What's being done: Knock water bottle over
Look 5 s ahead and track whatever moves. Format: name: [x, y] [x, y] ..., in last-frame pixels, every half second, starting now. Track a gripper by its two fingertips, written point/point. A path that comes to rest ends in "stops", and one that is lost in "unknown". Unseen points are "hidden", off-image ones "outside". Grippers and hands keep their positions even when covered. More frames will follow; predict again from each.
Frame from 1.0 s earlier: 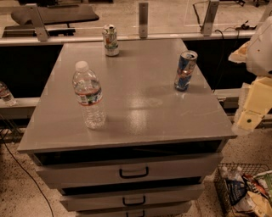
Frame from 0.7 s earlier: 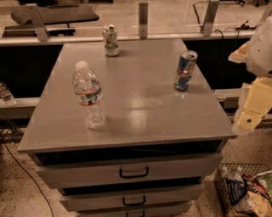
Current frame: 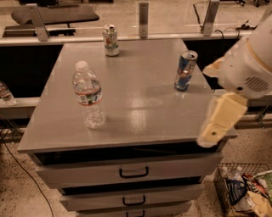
clear plastic water bottle: [90, 97] [90, 97] [90, 97] [90, 97] [90, 97] [90, 97] [88, 93] [86, 88] [85, 81] [104, 82] [125, 79]
robot gripper with yellow fingers: [205, 143]/[205, 71] [159, 140]/[167, 75] [136, 133]/[148, 74] [120, 130]/[136, 74] [106, 131]/[128, 78] [93, 123]/[118, 74] [85, 113]/[114, 71] [82, 100]/[116, 65] [88, 86]/[125, 57] [94, 83]/[132, 54] [101, 84]/[137, 50]

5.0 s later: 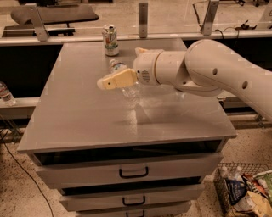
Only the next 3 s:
clear plastic water bottle: [125, 79] [142, 74] [158, 71] [160, 70] stops
robot gripper with yellow fingers: [101, 84]/[137, 50] [108, 89]/[140, 49] [122, 95]/[151, 46] [136, 96]/[165, 45] [142, 95]/[167, 41] [173, 80]/[194, 27] [218, 49]/[244, 0]

